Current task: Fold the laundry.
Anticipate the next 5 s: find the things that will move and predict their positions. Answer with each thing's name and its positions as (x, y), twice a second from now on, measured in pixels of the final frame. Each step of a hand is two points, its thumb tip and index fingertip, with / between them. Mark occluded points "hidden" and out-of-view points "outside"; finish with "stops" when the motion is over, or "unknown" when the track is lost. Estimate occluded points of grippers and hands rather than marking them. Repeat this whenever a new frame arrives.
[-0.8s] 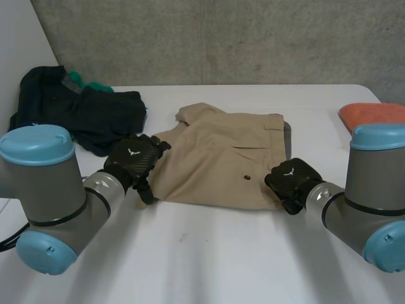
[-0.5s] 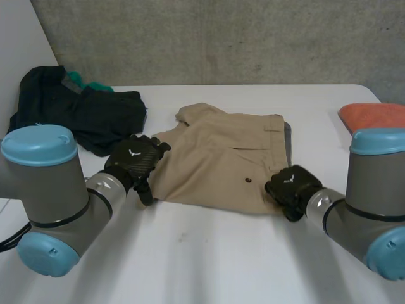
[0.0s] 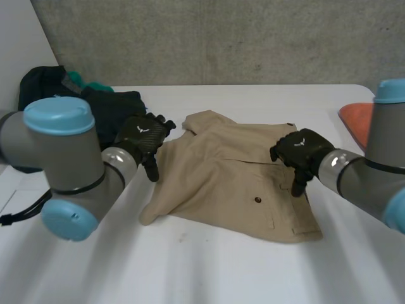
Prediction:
tan shorts: (229, 179) (233, 173) (236, 166) (230, 158) (221, 159) (211, 159) (210, 157) (208, 120) (195, 48) (209, 76) (216, 175)
left black-gloved robot hand: (154, 179)/(173, 126) (162, 151)/(176, 119) (167, 124)/(177, 108) (162, 113)/(174, 91) (152, 158)/(168, 119) (142, 203)/(161, 147) (145, 201)/(158, 170) (107, 107)/(116, 83) outside (123, 92)/(132, 76) (133, 236)/(153, 212)
right black-gloved robot hand: (296, 194)/(274, 158) (287, 163)/(273, 139) (281, 136)/(271, 121) (282, 129)/(270, 112) (277, 159)/(260, 122) (272, 189)/(251, 133) (278, 189)/(266, 161) (313, 105)/(306, 83) outside (292, 95)/(285, 77) (315, 207)/(299, 191)

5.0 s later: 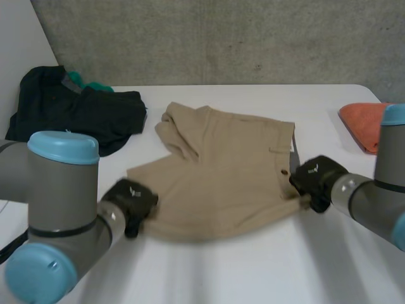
tan shorts: (216, 175) (212, 202) (211, 208) (207, 203) (206, 202) (202, 203) (196, 204) (196, 205) (193, 204) (194, 201) (195, 198)
left black-gloved robot hand: (133, 236)/(153, 212) (140, 194)/(167, 150) (153, 174)/(172, 151) (133, 171)/(147, 151) (127, 173)/(140, 154) (124, 172)/(136, 153) (126, 168)/(142, 137) (125, 183)/(140, 162) (99, 171)/(110, 152) (111, 239)/(132, 200) (120, 294)/(150, 239)
right black-gloved robot hand: (315, 207)/(299, 191) (323, 228)/(299, 206) (321, 233)/(298, 210) (318, 234)/(295, 211) (316, 236)/(294, 214) (315, 237)/(292, 216) (315, 237)/(292, 216) (314, 239)/(290, 219) (313, 240)/(289, 220) (302, 215)/(285, 196) (294, 195)/(281, 177)

